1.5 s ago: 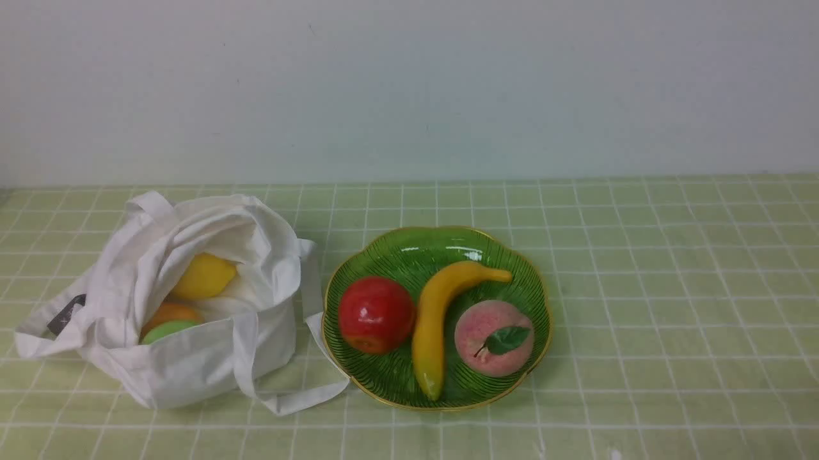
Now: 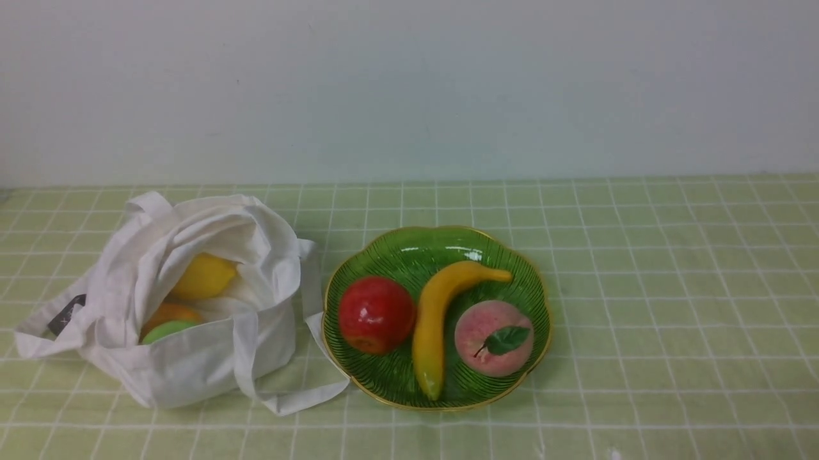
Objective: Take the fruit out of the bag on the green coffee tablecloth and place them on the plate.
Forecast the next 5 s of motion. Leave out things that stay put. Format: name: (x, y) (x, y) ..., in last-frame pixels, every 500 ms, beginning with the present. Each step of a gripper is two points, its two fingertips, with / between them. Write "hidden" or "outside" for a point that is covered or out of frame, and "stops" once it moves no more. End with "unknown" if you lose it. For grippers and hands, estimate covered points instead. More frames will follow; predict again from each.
green apple: (177, 353) (177, 353) (175, 362) (174, 363) (175, 359) (175, 360) (175, 367) (184, 322) (277, 233) (400, 229) (394, 245)
robot's left gripper: outside (180, 257)/(180, 257) (210, 298)/(210, 298) (188, 362)/(188, 362) (181, 321)/(185, 322) (159, 328)/(218, 351) (167, 345)/(220, 362) (158, 288)/(216, 303) (269, 184)/(326, 197) (391, 201)/(439, 214) (393, 218)/(446, 233)

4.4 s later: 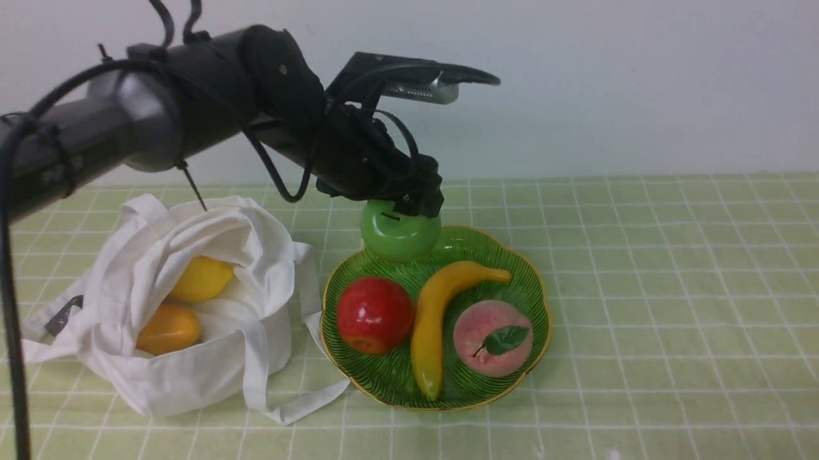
green apple: (401, 226) (395, 242) (390, 258) (388, 264) stops
robot's left gripper: (386, 193)/(436, 207) (393, 218)/(445, 233) (378, 202)/(415, 213) (256, 133)/(256, 133) (110, 306)/(110, 306) (27, 331)/(27, 331) outside outside stops

